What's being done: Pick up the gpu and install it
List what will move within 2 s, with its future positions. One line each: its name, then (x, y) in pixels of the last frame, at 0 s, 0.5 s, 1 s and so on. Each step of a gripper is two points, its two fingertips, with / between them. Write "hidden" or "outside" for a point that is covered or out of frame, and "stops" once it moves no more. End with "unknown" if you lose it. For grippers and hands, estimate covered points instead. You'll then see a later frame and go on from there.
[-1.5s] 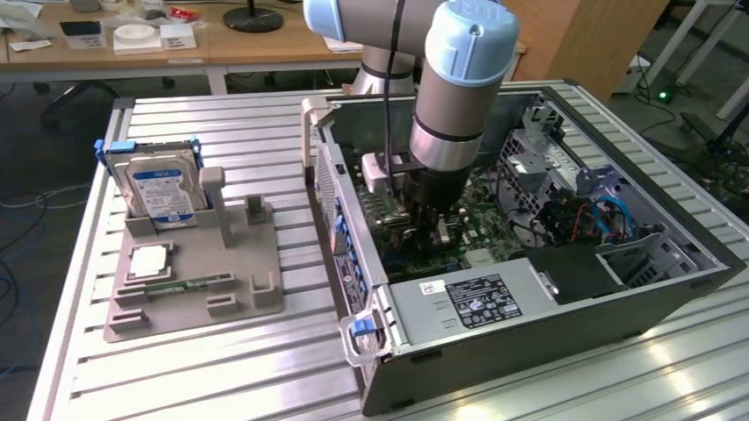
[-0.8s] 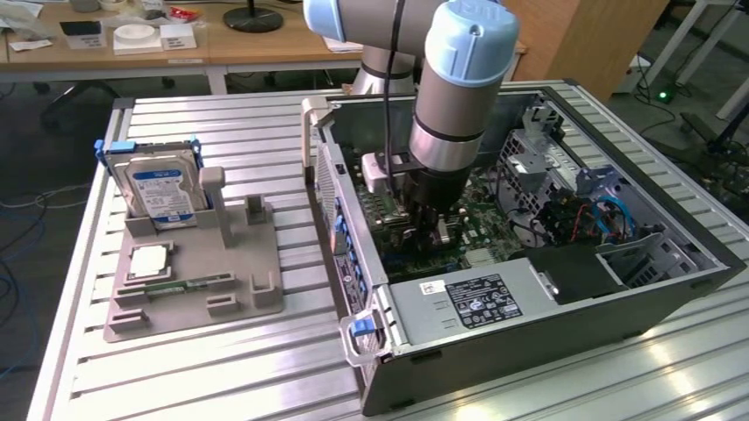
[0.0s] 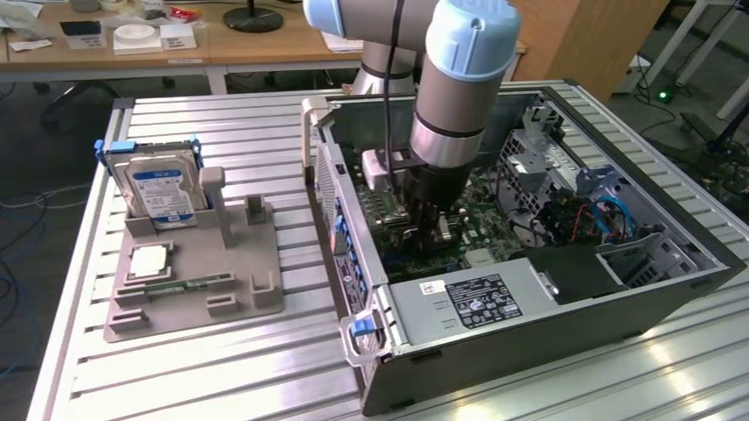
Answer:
gripper: (415, 240)/(420, 254) (417, 234)/(422, 249) (419, 228)/(425, 242) (422, 220)/(428, 234) (423, 218)/(429, 232)

